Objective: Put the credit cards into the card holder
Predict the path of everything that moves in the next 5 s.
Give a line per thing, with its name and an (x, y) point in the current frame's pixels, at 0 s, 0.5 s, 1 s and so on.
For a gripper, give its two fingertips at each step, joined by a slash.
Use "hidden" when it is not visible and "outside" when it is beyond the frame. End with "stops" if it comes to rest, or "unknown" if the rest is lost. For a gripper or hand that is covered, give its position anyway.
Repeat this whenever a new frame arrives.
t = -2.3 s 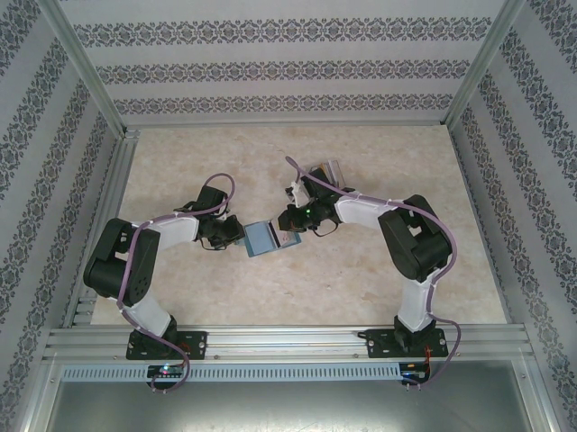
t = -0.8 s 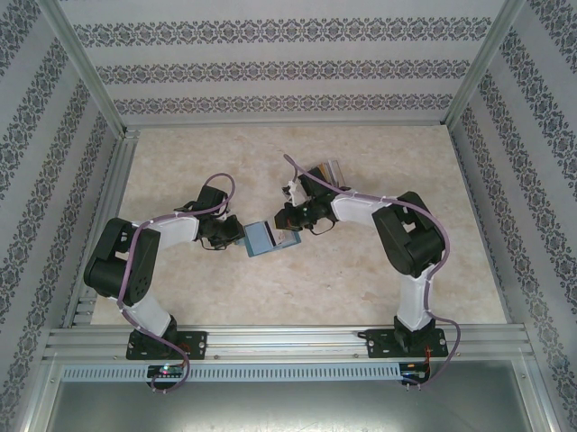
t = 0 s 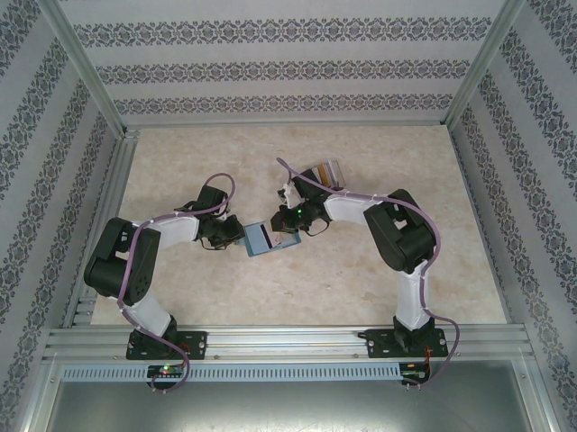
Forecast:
robot's right gripper: (272, 230)/(273, 231) (265, 232)/(266, 232) (280, 220)/(280, 220) (277, 228)/(277, 228) (276, 229)/(277, 229) (271, 230)/(271, 230) (275, 227)/(276, 227) (282, 226)/(282, 226) (280, 230)/(280, 230) (277, 228)/(278, 228) (272, 231)/(272, 231)

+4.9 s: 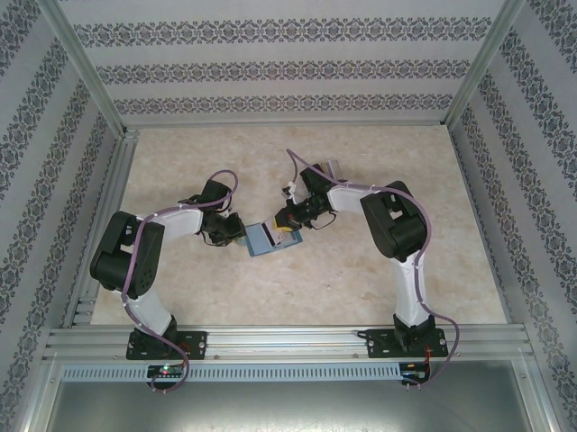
teal card holder: (274, 236) (275, 235) (276, 235) (282, 231) (284, 230) (288, 228) (290, 226) (291, 226) (291, 226) (289, 231) (288, 232)
white card with black stripe: (274, 231) (275, 230) (277, 229) (284, 225) (285, 224) (288, 221) (291, 219) (292, 215) (290, 209) (287, 211) (287, 215)
robot's left gripper: (241, 237)/(244, 236) (241, 237)/(244, 236) (241, 237)/(244, 236) (242, 237)/(243, 236) (242, 237)/(253, 231) (246, 237)/(250, 235) (260, 229)/(260, 229) stops
robot's right gripper: (274, 229)/(275, 229) (273, 231)/(274, 232) (278, 226)/(278, 226) (283, 221)/(284, 221) (285, 220)/(285, 220) (285, 219)/(285, 219) (291, 212)/(291, 212) (293, 209)/(294, 209) (290, 205)/(291, 205) (287, 206)/(287, 206) (287, 213)/(287, 213)

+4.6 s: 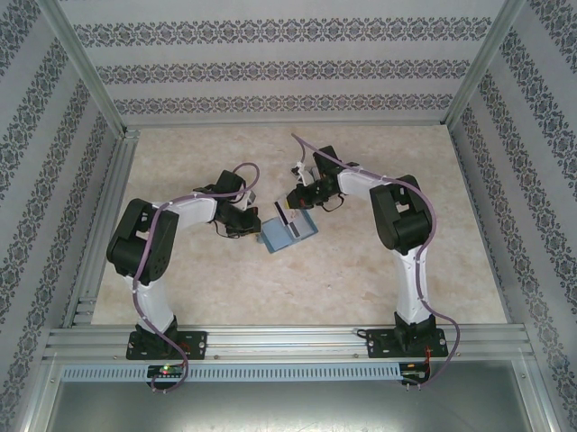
white card with black stripe: (287, 212) (287, 216) (288, 220) (288, 224) (287, 228) (289, 232) (289, 233) (290, 234) (285, 235) (284, 236) (279, 237)
robot's right gripper: (286, 207)/(287, 207) (286, 213)/(287, 213) (285, 215)/(286, 215) (286, 219)/(287, 219) (285, 224)/(286, 225) (288, 229)/(288, 229) (281, 231)/(282, 231) (281, 231)/(291, 232) (288, 232)/(294, 232) (284, 236)/(285, 236) (288, 230)/(295, 230)

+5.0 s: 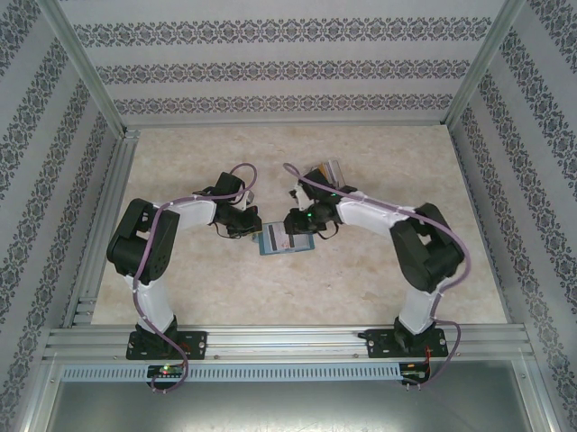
teal card holder: (286, 237) (286, 237) (284, 237) (275, 238) (272, 239) (272, 239) (275, 239) (279, 238) (279, 233) (273, 231) (265, 229)
robot's left gripper: (260, 230)/(261, 230) (260, 231)/(261, 230) (259, 231)/(260, 231) (259, 231)/(259, 231) (254, 233)/(256, 232) (244, 222)/(252, 219) (255, 211)/(262, 208) (265, 200)/(271, 197) (274, 220)/(280, 218) (262, 236)/(268, 234) (260, 220)/(269, 215)
robot's right gripper: (288, 230)/(295, 230) (307, 233)/(318, 236) (297, 228)/(306, 232) (281, 224)/(290, 228) (269, 229)/(278, 232) (265, 235)/(268, 235) (263, 237)/(274, 236) (283, 237)/(289, 237) (287, 249)/(292, 250) (277, 215)/(281, 216) (283, 212)/(293, 213)

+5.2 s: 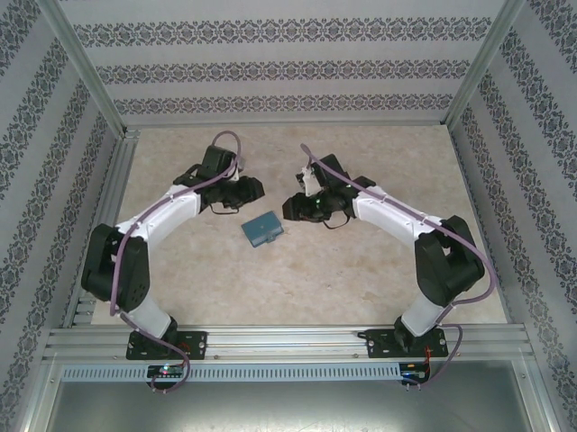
teal card holder: (262, 229) (263, 232) (271, 238) stops
robot's left gripper: (254, 198)/(263, 194) (252, 224)/(260, 220) (260, 241)/(267, 236) (259, 242)/(266, 237) (259, 242)/(266, 237) (259, 242)/(266, 237) (259, 241)/(266, 237) stops
robot's right gripper: (284, 216)/(294, 217) (267, 243)/(278, 244) (280, 240)/(292, 240) (284, 225)/(295, 224) (283, 229)/(293, 227) (287, 230)/(293, 229) (290, 229)/(290, 229) (281, 232)/(282, 232) (280, 235)/(280, 235) stops

